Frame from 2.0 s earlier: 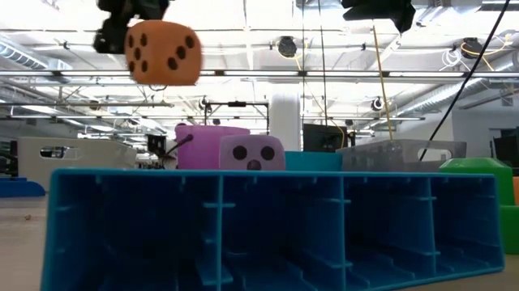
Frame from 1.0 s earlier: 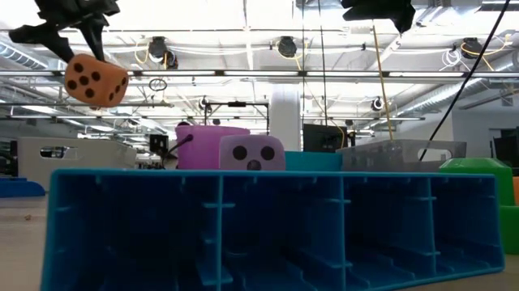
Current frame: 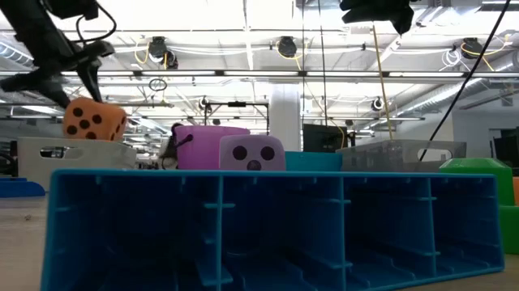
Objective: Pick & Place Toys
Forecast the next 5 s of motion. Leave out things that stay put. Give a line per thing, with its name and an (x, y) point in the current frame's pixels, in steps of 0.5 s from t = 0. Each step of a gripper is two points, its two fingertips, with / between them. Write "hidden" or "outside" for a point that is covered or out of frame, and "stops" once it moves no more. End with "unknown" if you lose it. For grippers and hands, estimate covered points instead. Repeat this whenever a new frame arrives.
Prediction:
orange foam die: (95, 122) (101, 140) (98, 146) (95, 153) (92, 159) (92, 165) stops
robot's left gripper: (82, 118)/(103, 109) (88, 137)/(109, 125) (86, 147)/(106, 135) (81, 151)/(102, 140) (88, 155)/(109, 145) (86, 159)/(113, 146) (86, 156)/(113, 144) (105, 119)/(127, 106) (144, 84)/(156, 59) (154, 65)/(165, 34) (100, 91)/(119, 56)
robot's right gripper: (342, 10)/(344, 21) (341, 11)/(344, 22) (341, 11)/(343, 23) (335, 20)/(339, 31) (335, 21)/(339, 31) (334, 23)/(338, 33) (334, 23)/(338, 33) (331, 27)/(336, 37) (320, 14)/(325, 24) outside/(323, 10) outside/(325, 1)

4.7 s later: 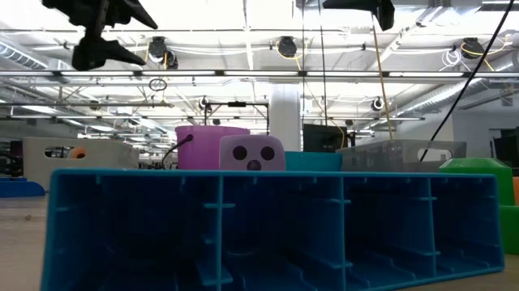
blue toy block: (15, 188) (15, 188) (15, 188) (15, 188) (15, 188) (15, 188) (15, 188) (63, 148) (111, 108) (150, 77) hidden
robot's left gripper: (147, 65)/(159, 30) (51, 113)/(74, 86) (20, 134)/(35, 126) (20, 147)/(32, 149) (22, 157)/(35, 159) (12, 171)/(26, 173) outside/(15, 192) outside/(13, 197) (33, 181)/(44, 175) (181, 47)/(187, 24) outside
robot's right gripper: outside/(324, 6) outside (321, 0)/(324, 12) (319, 5)/(322, 16) (319, 5)/(322, 16) (320, 5)/(322, 16) (319, 4)/(322, 16) (319, 4)/(322, 16) (319, 3)/(322, 16) outside outside

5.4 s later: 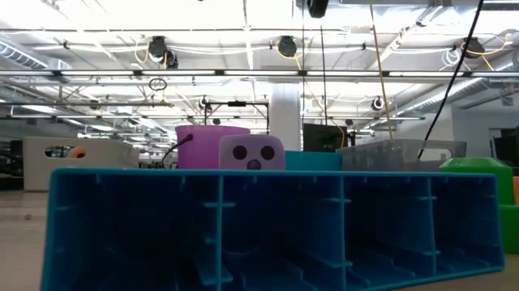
robot's right gripper: outside outside outside outside outside outside/(281, 13) (269, 86)/(275, 93) (274, 140)/(281, 143) (278, 160)/(287, 163) (275, 156)/(287, 160) (248, 85)/(259, 97)

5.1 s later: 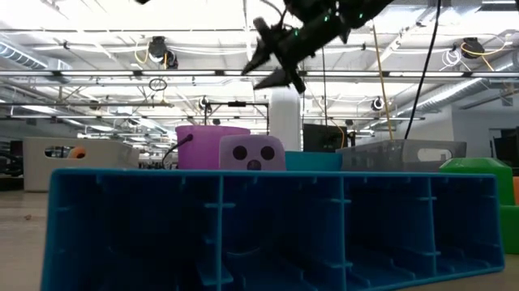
robot's left gripper: outside (93, 6)/outside outside outside outside outside outside outside outside outside outside
robot's right gripper: (245, 70)/(255, 84) (227, 30)/(236, 50) (226, 32)/(236, 55) outside outside outside outside outside outside outside outside

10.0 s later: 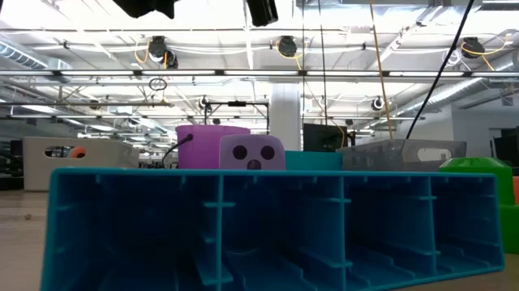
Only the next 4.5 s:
yellow toy block: hidden hidden hidden hidden hidden hidden hidden (282, 51) (284, 126) (290, 144)
robot's right gripper: outside outside outside outside outside outside outside/(296, 1) (280, 59)/(287, 65) (288, 130)/(294, 133) (294, 149)/(298, 151)

